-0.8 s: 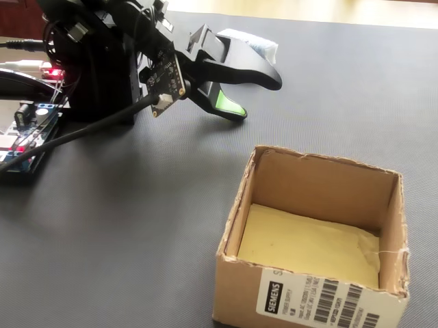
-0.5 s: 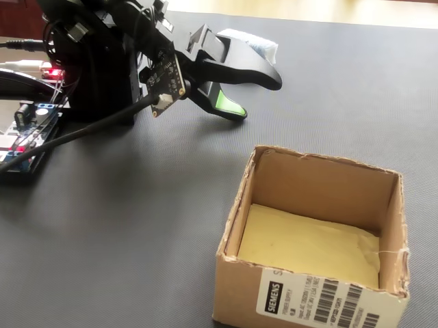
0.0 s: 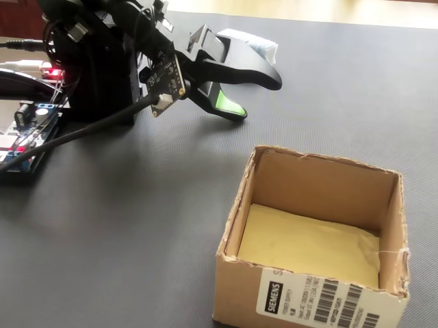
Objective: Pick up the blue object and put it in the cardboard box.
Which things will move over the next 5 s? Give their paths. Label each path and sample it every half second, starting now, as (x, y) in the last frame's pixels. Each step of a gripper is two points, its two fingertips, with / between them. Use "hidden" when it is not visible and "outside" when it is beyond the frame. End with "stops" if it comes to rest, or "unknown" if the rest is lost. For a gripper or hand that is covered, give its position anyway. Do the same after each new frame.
black robot gripper: (245, 116)/(279, 86) (245, 116)/(279, 86) (245, 116)/(279, 86) (245, 116)/(279, 86) (245, 115)/(279, 85) (244, 108)/(278, 74) (236, 92)/(268, 55) (238, 73)/(270, 37) (233, 59)/(268, 23) (224, 62)/(261, 29) (229, 65)/(265, 36)

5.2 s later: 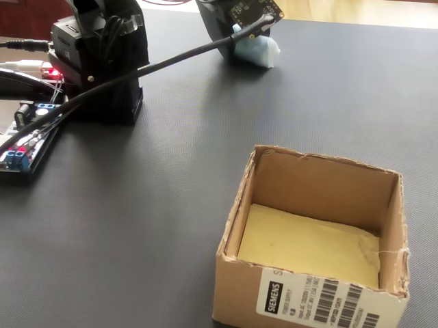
light blue yarn spool: (255, 47) (260, 56) (283, 49) (296, 71) (306, 102) (315, 133) (323, 186) (331, 240) (334, 261) stops
black robot gripper: (233, 64)/(268, 36) (249, 72)/(274, 46) (274, 65)/(305, 40) (286, 89)/(318, 66) (294, 122)/(326, 101) (301, 156)/(333, 137) (308, 149)/(339, 121) (314, 142)/(344, 105) (314, 112)/(347, 72) (289, 96)/(324, 61) (256, 110)/(292, 80)

